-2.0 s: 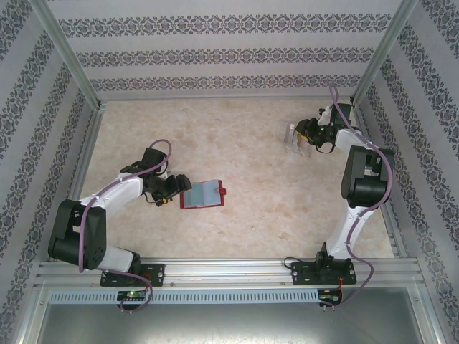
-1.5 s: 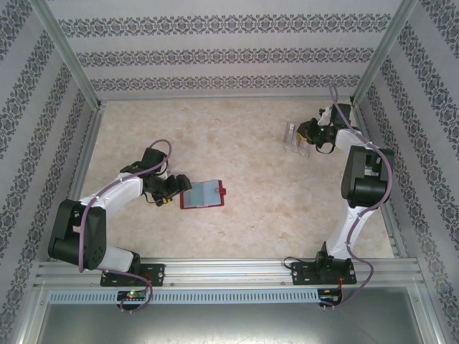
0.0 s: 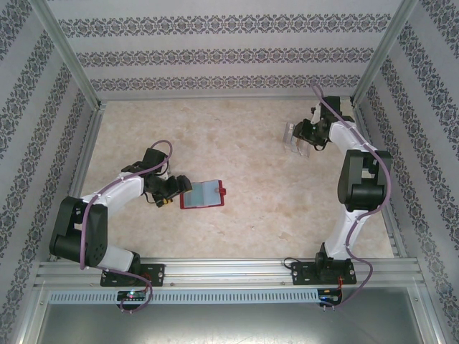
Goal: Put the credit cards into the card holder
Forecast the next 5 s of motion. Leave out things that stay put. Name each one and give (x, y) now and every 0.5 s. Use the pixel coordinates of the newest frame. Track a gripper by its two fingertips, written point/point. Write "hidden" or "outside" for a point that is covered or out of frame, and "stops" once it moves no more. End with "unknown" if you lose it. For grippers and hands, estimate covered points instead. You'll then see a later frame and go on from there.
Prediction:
clear plastic card stand: (297, 139) (298, 139) (299, 140) (301, 140) (301, 140) (305, 140) (308, 140) (311, 140) (312, 140) stops
robot's right gripper: (296, 134)/(303, 138) (288, 130)/(303, 134) (299, 134)/(313, 135) (296, 129)/(311, 131) (296, 136)/(310, 137) (304, 137)/(315, 136) (307, 137)/(316, 136) (309, 134)/(317, 134) (312, 134)/(315, 134) (312, 132)/(313, 132) (312, 129)/(313, 129)

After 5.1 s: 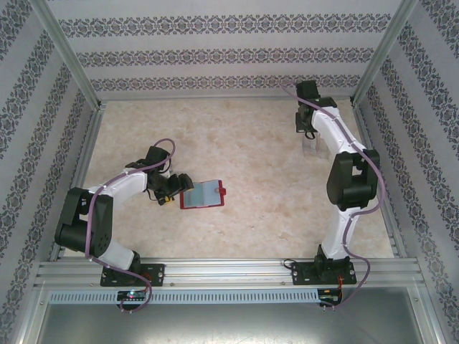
robot's right gripper: (314, 127)/(314, 127) (327, 130)/(327, 130) (323, 136)/(324, 136) (322, 135)/(323, 135) (324, 134)/(324, 134) (324, 137)/(324, 137) (322, 141)/(332, 141) (324, 144)/(333, 144) (328, 145)/(334, 145) (330, 145)/(335, 145) (332, 144)/(335, 144)

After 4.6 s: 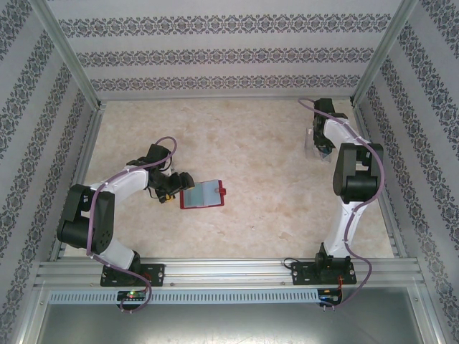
robot's right gripper: (331, 144)/(336, 144) (332, 144)/(335, 144) (333, 143)/(336, 143) (335, 142)/(336, 142) (335, 139)/(336, 139) (332, 142)/(337, 142) (330, 142)/(339, 144) (319, 140)/(332, 144) (311, 135)/(324, 139) (311, 138)/(325, 142) (320, 142)/(330, 143)

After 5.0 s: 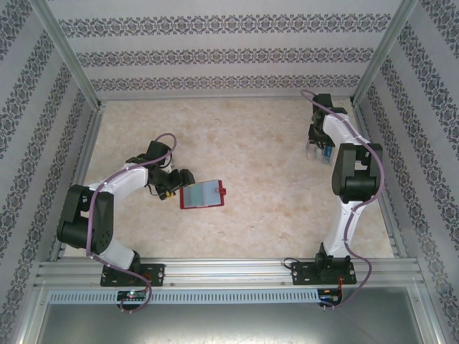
clear plastic card stand: (320, 147) (323, 148) (326, 148) (326, 148) (326, 148) (326, 148) (328, 149) stops
blue credit card: (326, 148) (331, 149) (334, 150) (334, 150) (334, 150) (334, 150) (334, 150) hidden hidden hidden (258, 144)
robot's left gripper: (176, 193)/(192, 185) (176, 193)/(192, 185) (176, 193)/(192, 185) (176, 193)/(192, 185) (176, 193)/(192, 185) (176, 193)/(192, 185) (176, 193)/(192, 185) (176, 193)/(192, 185) (176, 193)/(192, 185) (177, 183)/(193, 175) (189, 180)/(203, 169)
robot's right gripper: (320, 142)/(330, 143) (324, 142)/(330, 143) (328, 140)/(329, 140) (320, 138)/(332, 138) (321, 141)/(333, 141) (326, 143)/(336, 143) (328, 143)/(334, 143) (331, 144)/(332, 144) (333, 137)/(334, 137) (314, 130)/(315, 130) (255, 143)/(255, 143)

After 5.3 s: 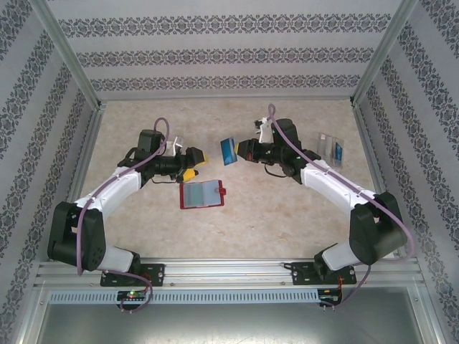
blue credit card: (229, 151) (209, 178) (209, 188) (205, 192) (201, 194) stops
robot's left gripper: (198, 172)/(208, 161) (185, 184)/(198, 172) (176, 199)/(187, 192) (178, 203)/(186, 198) stops
robot's right gripper: (236, 149)/(236, 149) (215, 174)/(216, 174) (215, 185)/(216, 186) (212, 190)/(212, 190) (207, 192)/(207, 192) (206, 191)/(206, 192) (205, 188)/(206, 189) (206, 189)/(207, 189) (205, 191)/(205, 191) (207, 190)/(212, 192) (205, 192)/(211, 192)

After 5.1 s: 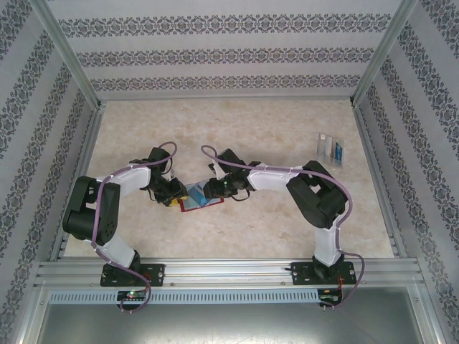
robot's right gripper: (206, 195)/(213, 194) (203, 200)/(208, 200) (204, 198)/(205, 198) (206, 198)/(206, 198) (201, 198)/(201, 198) (202, 193)/(209, 195) (199, 192)/(206, 192) (196, 197)/(201, 197) (194, 198)/(200, 197) (208, 183)/(217, 183) (212, 195)/(227, 192)

